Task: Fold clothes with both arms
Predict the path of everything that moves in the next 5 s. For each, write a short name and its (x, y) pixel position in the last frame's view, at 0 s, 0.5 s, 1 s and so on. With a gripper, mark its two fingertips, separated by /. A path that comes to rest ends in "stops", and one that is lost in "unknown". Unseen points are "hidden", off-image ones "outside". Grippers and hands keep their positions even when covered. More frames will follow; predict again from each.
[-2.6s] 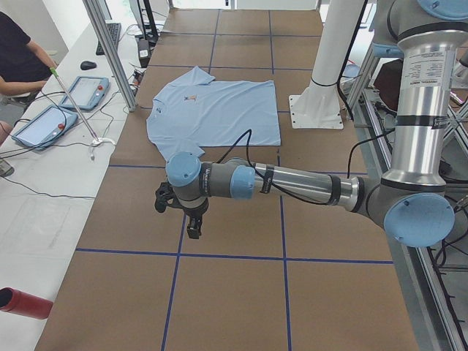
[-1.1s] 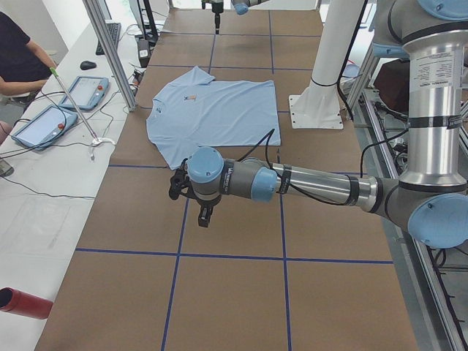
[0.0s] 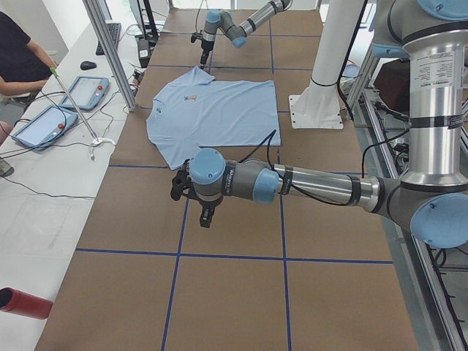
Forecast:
robot's left gripper: (208, 220)/(215, 196) (208, 221)/(215, 196) (208, 222)/(215, 197) (208, 220)/(215, 195) (206, 218)/(214, 194) (200, 192)/(208, 170) (186, 168)/(191, 150) (173, 170)/(174, 154) (173, 172)/(174, 159) (176, 172)/(177, 161) (175, 160)/(175, 158)
robot's right gripper: (202, 69)/(204, 65) (198, 70)/(200, 66) (197, 68)/(197, 68) (192, 81)/(192, 81) (189, 94)/(189, 93) (201, 88)/(204, 84) (219, 70)/(222, 66) (217, 64)/(220, 60) stops

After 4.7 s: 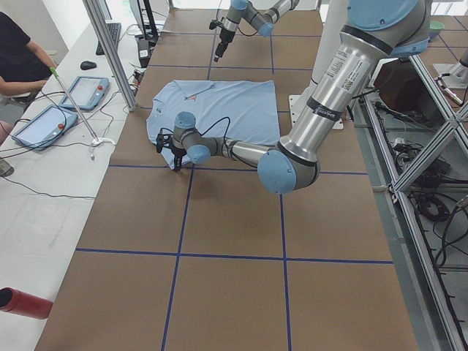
robot's left gripper: (176, 170)/(177, 160) (175, 155)/(175, 155) (179, 131)/(179, 131) (188, 119)/(186, 114) (216, 109)/(212, 93) (232, 107)/(229, 89) (233, 109)/(230, 92) (234, 110)/(230, 93) (245, 113)/(240, 96) (273, 126)/(267, 112) (283, 139)/(277, 129)
robot's right gripper: (215, 62)/(219, 58) (215, 63)/(219, 59) (214, 62)/(219, 58) (215, 63)/(219, 58) (224, 67)/(229, 63) (256, 79)/(261, 75) (268, 84)/(273, 79) (270, 84)/(272, 82) (271, 81)/(271, 81) stops

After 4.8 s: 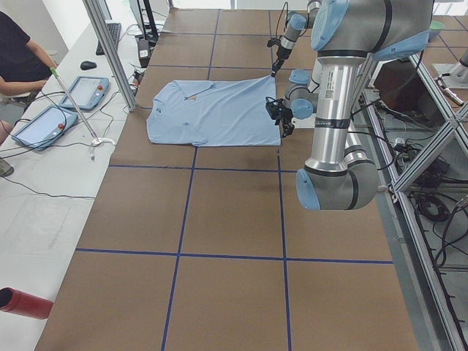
light blue t-shirt: (214, 113) (214, 113) (214, 113) (214, 113) (214, 113) (216, 110) (218, 107) (217, 106) (207, 108) (199, 108) (195, 109)
robot's left gripper: (282, 136)/(275, 124) (282, 143)/(276, 133) (281, 144)/(276, 135) (280, 146)/(276, 138) (280, 146)/(276, 140) (278, 141)/(277, 140) (281, 122)/(280, 122) (279, 108)/(279, 108) (232, 107)/(232, 107) (191, 120)/(191, 120) (173, 132)/(173, 132)
robot's right gripper: (272, 77)/(272, 77) (272, 77)/(272, 77) (272, 77)/(272, 77) (271, 77)/(272, 77) (271, 77)/(272, 77) (271, 77)/(272, 77) (275, 72)/(275, 72) (273, 59)/(273, 59) (236, 62)/(236, 62) (197, 67)/(197, 67) (183, 73)/(183, 73)

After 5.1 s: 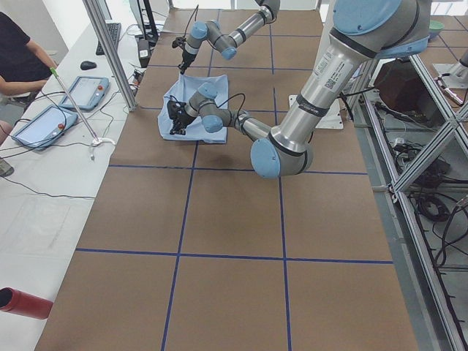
light blue t-shirt: (195, 110) (194, 110) (194, 110) (194, 110) (194, 110) (194, 110) (194, 110) (197, 107) (202, 104) (230, 96) (249, 91)
robot's left gripper: (172, 133)/(172, 133) (170, 134)/(170, 133) (170, 127)/(170, 122) (172, 125)/(171, 119) (175, 124)/(175, 119) (176, 125)/(175, 119) (176, 126)/(175, 120) (176, 127)/(175, 122) (177, 126)/(176, 121) (193, 119)/(192, 112) (217, 113)/(214, 104)
robot's right gripper: (182, 74)/(182, 74) (180, 75)/(180, 75) (185, 74)/(185, 74) (188, 75)/(190, 73) (216, 74)/(223, 71) (226, 80)/(233, 77) (226, 79)/(229, 78) (227, 76)/(227, 76) (235, 70)/(235, 70) (278, 68)/(278, 68) (297, 70)/(299, 67)

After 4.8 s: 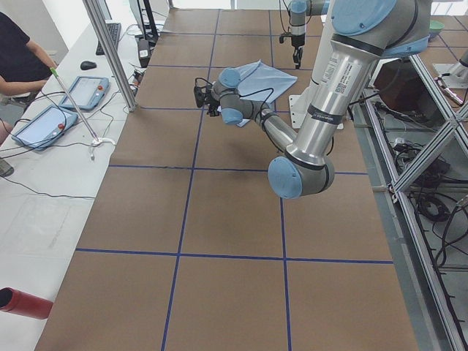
light blue t-shirt: (249, 91) (249, 91) (249, 91) (249, 91) (248, 91) (235, 98) (223, 105) (210, 113) stops
robot's left gripper: (206, 114)/(204, 105) (236, 116)/(232, 107) (248, 124)/(245, 117) (247, 126)/(244, 119) (242, 122)/(242, 122) (222, 124)/(222, 124) (181, 122)/(181, 122) (162, 121)/(161, 118) (174, 122)/(173, 114) (180, 124)/(178, 115) (182, 124)/(180, 115)
robot's right gripper: (296, 69)/(297, 69) (285, 64)/(289, 61) (269, 61)/(276, 58) (268, 62)/(274, 59) (268, 62)/(274, 59) (268, 62)/(274, 59) (266, 63)/(272, 60) (263, 67)/(269, 64) (256, 84)/(259, 79) (251, 101)/(251, 91) (250, 100)/(248, 89)

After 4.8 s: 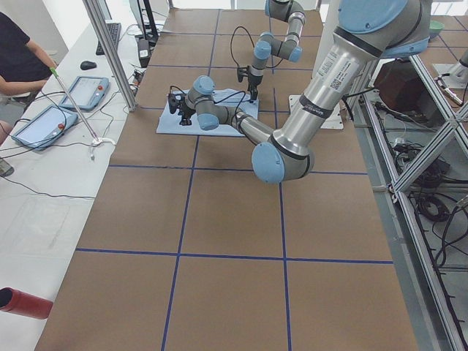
robot's right gripper: (250, 103)/(248, 92) (251, 86)/(248, 75) (246, 80)/(243, 69) (244, 88)/(249, 79) (244, 96)/(254, 92) (244, 98)/(253, 94) (244, 99)/(253, 95) (245, 99)/(253, 96) (247, 100)/(252, 97) (249, 99)/(250, 99) (252, 94)/(253, 94)

